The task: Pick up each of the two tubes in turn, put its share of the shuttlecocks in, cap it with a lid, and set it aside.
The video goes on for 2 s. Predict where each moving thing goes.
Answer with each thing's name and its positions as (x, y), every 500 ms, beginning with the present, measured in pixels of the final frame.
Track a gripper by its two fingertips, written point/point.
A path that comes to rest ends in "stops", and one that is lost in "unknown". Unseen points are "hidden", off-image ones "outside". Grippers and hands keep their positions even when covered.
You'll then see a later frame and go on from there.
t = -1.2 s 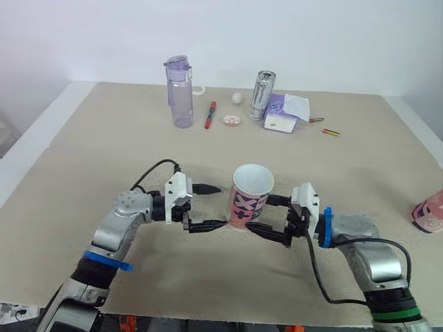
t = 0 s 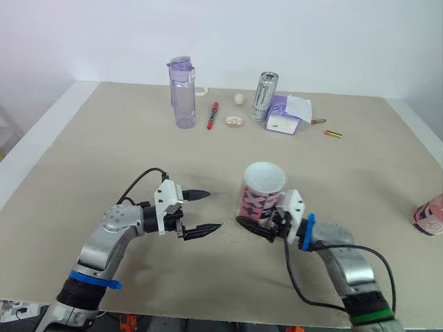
pink patterned shuttlecock tube: (260, 194) (320, 189) (381, 184) (382, 190) (379, 189)
left gripper: (211, 194)/(222, 225) (216, 194)/(227, 225) (221, 194)/(231, 225) stops
right gripper: (235, 219)/(250, 195) (288, 206)/(309, 192) (341, 193)/(368, 190) (337, 200)/(367, 198) (335, 223)/(367, 223)

